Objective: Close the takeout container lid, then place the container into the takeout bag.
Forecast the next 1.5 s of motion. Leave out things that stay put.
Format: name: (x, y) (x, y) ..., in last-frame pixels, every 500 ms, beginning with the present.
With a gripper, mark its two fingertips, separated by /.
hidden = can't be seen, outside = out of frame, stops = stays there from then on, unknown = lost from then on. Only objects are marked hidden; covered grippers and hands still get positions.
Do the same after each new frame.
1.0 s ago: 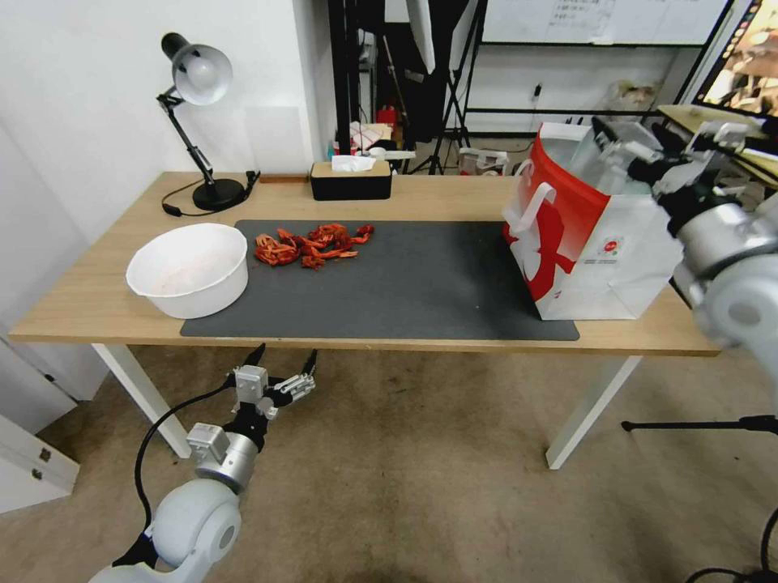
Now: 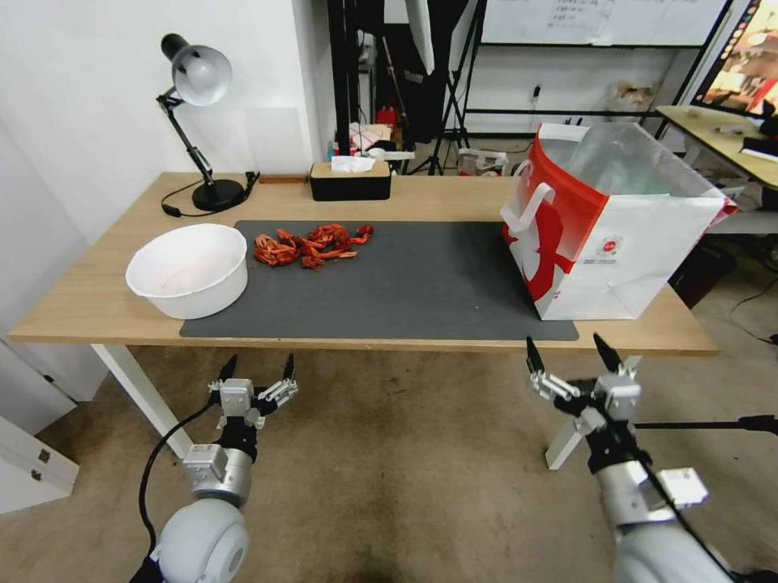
robot's right gripper: (593, 336)/(529, 340) (593, 375)/(530, 371) stops

